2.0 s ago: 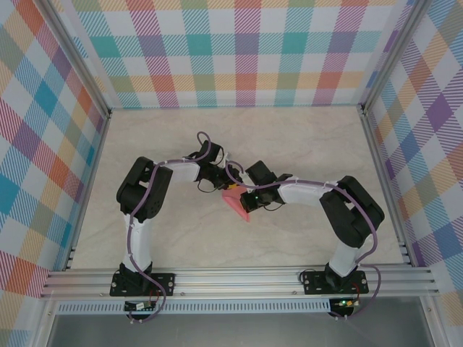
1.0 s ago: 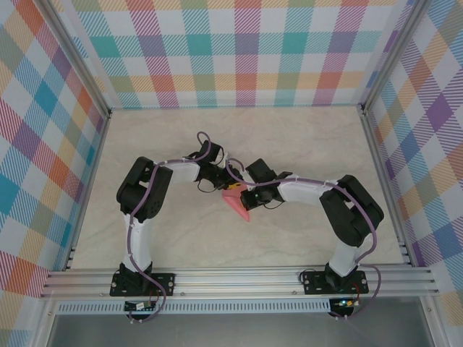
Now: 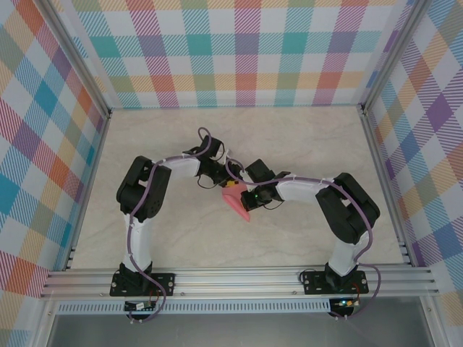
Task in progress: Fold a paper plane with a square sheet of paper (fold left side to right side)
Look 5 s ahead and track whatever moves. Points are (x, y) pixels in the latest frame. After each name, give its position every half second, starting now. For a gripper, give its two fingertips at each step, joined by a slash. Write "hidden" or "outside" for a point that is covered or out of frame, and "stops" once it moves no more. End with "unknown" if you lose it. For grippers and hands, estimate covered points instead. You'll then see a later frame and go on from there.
robot's left gripper: (238, 182)/(244, 179) (218, 178)/(221, 176) (232, 202)/(234, 201) (234, 204)/(236, 203) (233, 206)/(234, 205) stops
robot's right gripper: (245, 204)/(245, 204) (244, 204)/(245, 204) (244, 204)/(244, 204) (244, 204)/(244, 204) (244, 204)/(244, 204) (242, 199)/(249, 197) (234, 213)/(239, 211) (236, 220)/(241, 219) (237, 220)/(242, 219) (241, 221)/(244, 221) (246, 223)/(249, 223)

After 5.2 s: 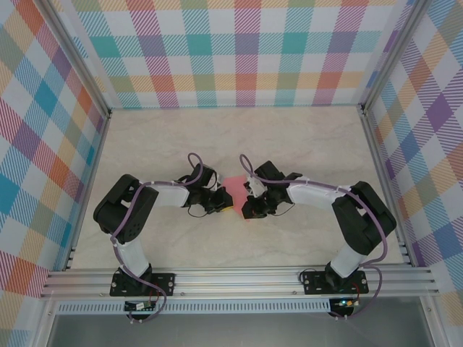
robot's left gripper: (232, 206)/(233, 206) (232, 206)/(234, 206) (236, 205)/(238, 205) (238, 211)/(239, 211) (239, 212)/(239, 211) (228, 202)/(229, 202) (216, 192)/(217, 191) (223, 188)/(225, 188) (223, 197)/(231, 193) (224, 201)/(234, 195) (231, 195)/(236, 191)
robot's right gripper: (243, 218)/(244, 218) (244, 218)/(244, 218) (245, 218)/(245, 218) (245, 218)/(245, 218) (245, 218)/(245, 218) (245, 218)/(245, 218) (245, 218)/(245, 218) (247, 218)/(247, 218) (248, 208)/(256, 208) (247, 200)/(255, 200) (253, 197)/(261, 195)

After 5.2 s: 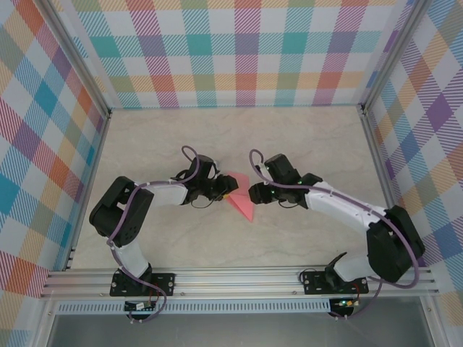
robot's left gripper: (233, 191)/(239, 187) (236, 185)/(241, 181) (236, 185)/(242, 180) (235, 187)/(242, 181) (225, 186)/(234, 178) (220, 195)/(227, 190) (222, 194)/(229, 188) (242, 196)/(244, 195) (242, 201)/(243, 200) stops
robot's right gripper: (252, 195)/(261, 192) (238, 213)/(249, 207) (239, 211)/(248, 205) (243, 210)/(247, 208) (244, 211)/(247, 210) (243, 211)/(246, 210) (239, 215)/(250, 209) (246, 214)/(251, 212) (248, 218)/(250, 218) (243, 218)/(243, 218) (247, 219)/(247, 219)

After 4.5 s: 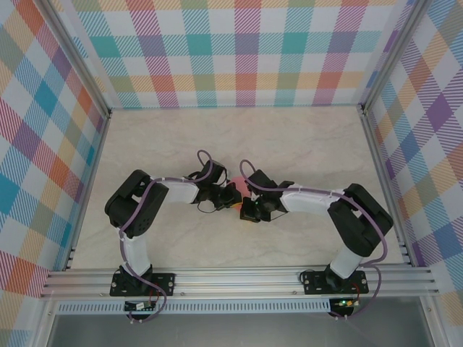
robot's left gripper: (242, 202)/(242, 202) (242, 202)/(242, 202) (242, 202)/(242, 202) (242, 202)/(242, 202) (242, 202)/(242, 202) (242, 202)/(242, 202) (242, 202)/(242, 202) (227, 185)/(236, 180) (206, 191)/(217, 185) (204, 194)/(214, 188) (219, 203)/(228, 195)
robot's right gripper: (243, 218)/(243, 218) (247, 219)/(248, 219) (257, 223)/(257, 223) (253, 217)/(253, 217) (251, 217)/(251, 217) (256, 218)/(256, 219) (266, 223)/(267, 224) (252, 217)/(274, 216) (239, 223)/(263, 217) (233, 230)/(257, 223) (241, 215)/(266, 207)

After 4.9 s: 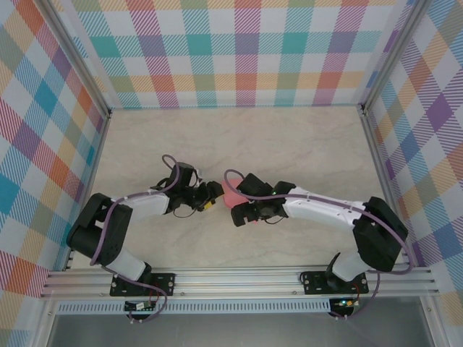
robot's left gripper: (215, 201)/(224, 194) (228, 197)/(235, 191) (229, 195)/(236, 189) (231, 191)/(237, 184) (230, 191)/(237, 184) (225, 191)/(234, 182) (217, 195)/(226, 187) (221, 201)/(229, 195) (232, 199)/(238, 194) stops
robot's right gripper: (239, 218)/(263, 210) (245, 220)/(266, 209) (234, 224)/(248, 211) (238, 217)/(249, 207) (243, 213)/(247, 210) stops

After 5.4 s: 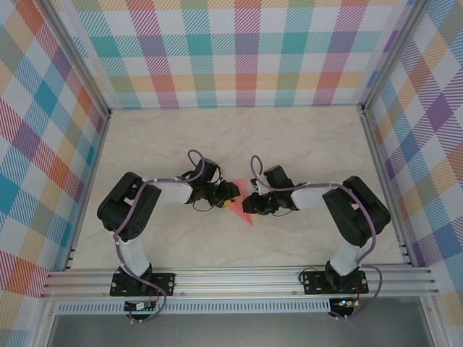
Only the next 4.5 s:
robot's left gripper: (234, 200)/(240, 196) (234, 200)/(240, 196) (234, 200)/(240, 196) (234, 200)/(240, 196) (234, 201)/(240, 196) (234, 201)/(240, 196) (234, 201)/(239, 197) (241, 189)/(244, 187) (242, 192)/(244, 190) (241, 194)/(243, 193)
robot's right gripper: (242, 209)/(246, 210) (248, 198)/(252, 199) (242, 199)/(246, 200) (242, 202)/(243, 203) (245, 203)/(246, 203) (246, 203)/(247, 203) (247, 203)/(248, 203) stops

